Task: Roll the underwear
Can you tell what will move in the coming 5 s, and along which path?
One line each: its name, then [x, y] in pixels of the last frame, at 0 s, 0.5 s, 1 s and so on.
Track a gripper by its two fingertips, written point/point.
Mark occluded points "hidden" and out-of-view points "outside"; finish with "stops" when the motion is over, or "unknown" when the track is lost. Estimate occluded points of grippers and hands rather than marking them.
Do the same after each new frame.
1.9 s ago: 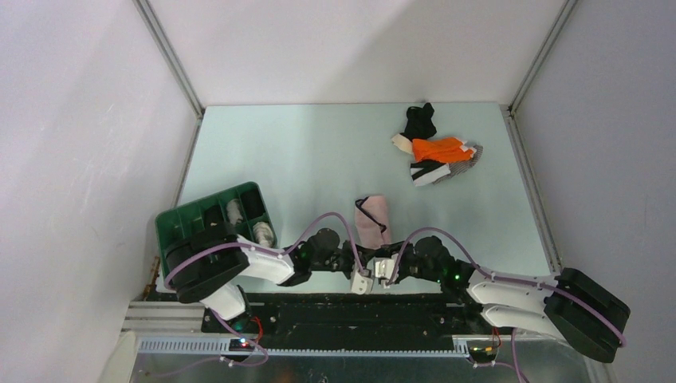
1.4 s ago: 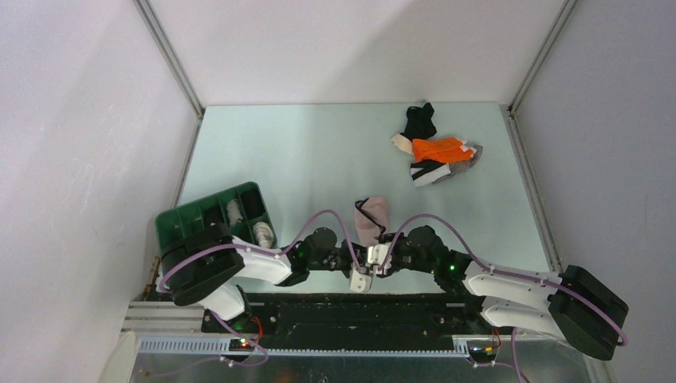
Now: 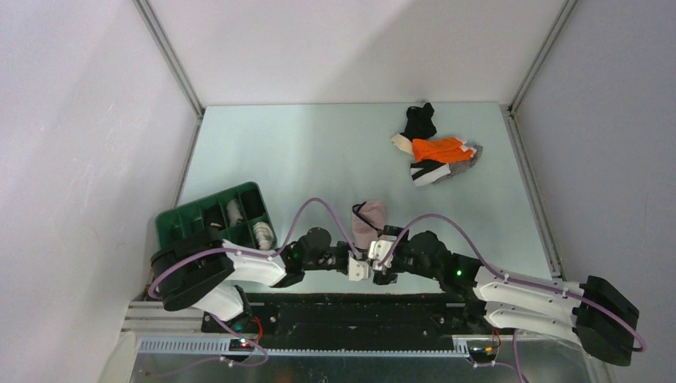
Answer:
robot's left gripper: [372, 253]/[372, 253] [369, 254]/[369, 254] [368, 244]/[368, 244] [367, 242]/[367, 242] [368, 241]/[368, 241] [368, 242]/[368, 242] [368, 242]/[368, 242] [367, 242]/[367, 242] [367, 242]/[367, 242] [361, 249]/[361, 249] [361, 244]/[361, 244]
robot's right gripper: [371, 266]/[377, 234] [371, 258]/[378, 232] [376, 271]/[380, 240] [371, 263]/[375, 235] [372, 260]/[376, 232] [372, 252]/[375, 225] [372, 245]/[374, 227] [371, 247]/[372, 238] [373, 243]/[373, 243] [369, 254]/[369, 254] [368, 248]/[368, 248]

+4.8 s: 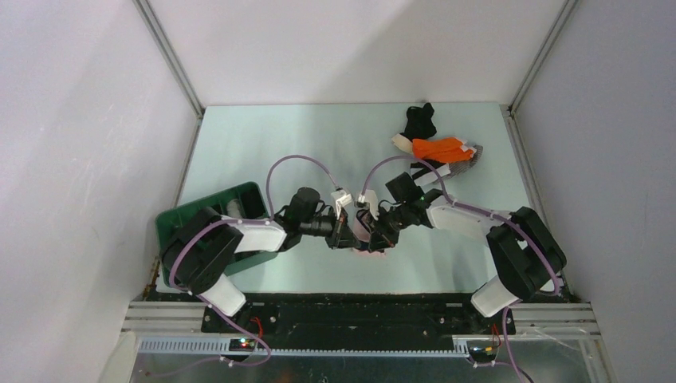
robot's left gripper: [361, 245]/[361, 245] [364, 256]/[364, 256] [366, 252]/[366, 252] [358, 238]/[360, 249] [357, 246]/[355, 257] [358, 250]/[357, 252] [366, 252]/[366, 252] [374, 263]/[374, 263] stops
robot's right gripper: [369, 250]/[369, 250] [371, 260]/[371, 260] [372, 258]/[372, 258] [363, 252]/[363, 252] [360, 251]/[360, 251] [361, 250]/[361, 250] [368, 223]/[385, 222] [387, 259]/[396, 230] [383, 275]/[380, 252] [383, 276]/[380, 262] [381, 272]/[379, 260]

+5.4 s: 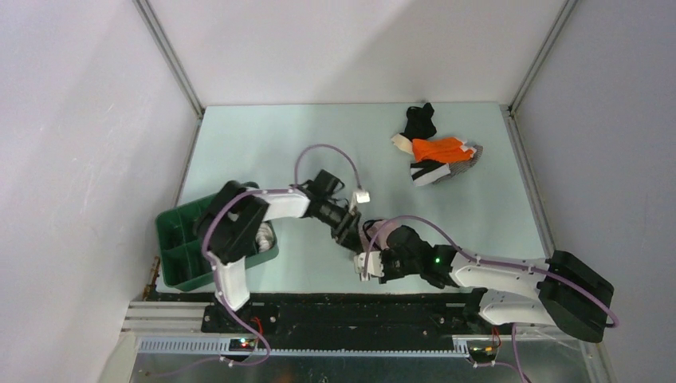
pink underwear with black trim: [374, 243] [366, 248] [365, 251] [367, 251] [367, 250] [369, 249] [382, 241] [377, 242] [373, 257] stops
robot's left gripper: [361, 247]/[363, 252] [336, 185]/[344, 195] [341, 239]/[342, 257] [353, 259]/[345, 272] [361, 259]/[354, 268] [363, 253]/[360, 257] [366, 255]/[366, 255] [371, 257]/[371, 257] [371, 274]/[371, 274] [371, 272]/[371, 272] [366, 268]/[367, 268]
robot's right gripper: [375, 266]/[375, 266] [367, 271]/[367, 271] [369, 270]/[369, 270] [368, 266]/[368, 266] [367, 264]/[367, 264] [368, 261]/[369, 261] [386, 215]/[399, 211] [424, 234]/[435, 220] [390, 272]/[389, 253] [378, 280]/[377, 262] [373, 267]/[373, 267]

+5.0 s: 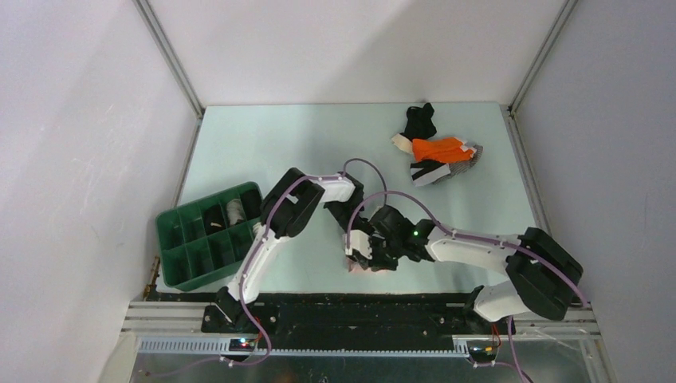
robot's left gripper: [366, 268]/[366, 267] [331, 207]/[345, 214] [339, 199]/[350, 228] [355, 255]/[346, 273] [362, 261]/[361, 262] [376, 261]/[376, 261] [380, 257]/[380, 257] [380, 257]/[380, 257] [379, 255]/[379, 255] [351, 228]/[361, 232] [305, 124]/[330, 133]
robot's right gripper: [372, 267]/[372, 267] [362, 270]/[362, 270] [364, 266]/[364, 266] [365, 265]/[365, 265] [366, 264]/[367, 264] [412, 182]/[431, 166] [418, 265]/[421, 245] [390, 269]/[389, 249] [384, 265]/[383, 251] [375, 253]/[375, 253] [365, 256]/[365, 256]

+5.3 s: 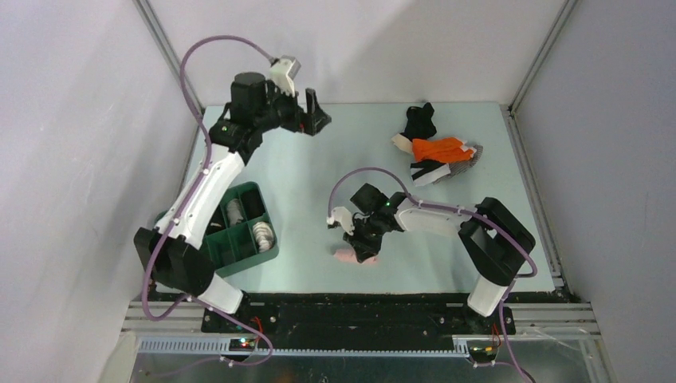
pink underwear with black trim: [356, 257] [357, 256] [358, 257] [357, 254] hidden hidden [326, 220] [251, 236] [242, 243] stops
robot's left gripper: [306, 111]/[331, 119] [340, 232]/[342, 260] [351, 245]/[346, 265] [356, 248]/[353, 256] [359, 248]/[356, 254] [353, 250]/[351, 256] [308, 205]/[311, 210] [244, 222]/[251, 222] [237, 247]/[243, 244] [238, 247]/[243, 244] [225, 235]/[242, 225]
robot's right gripper: [359, 259]/[359, 258] [357, 258]/[357, 258] [357, 256]/[357, 256] [357, 255]/[358, 255] [381, 217]/[392, 220] [448, 164]/[466, 157] [445, 181]/[465, 179] [446, 181]/[466, 182] stops

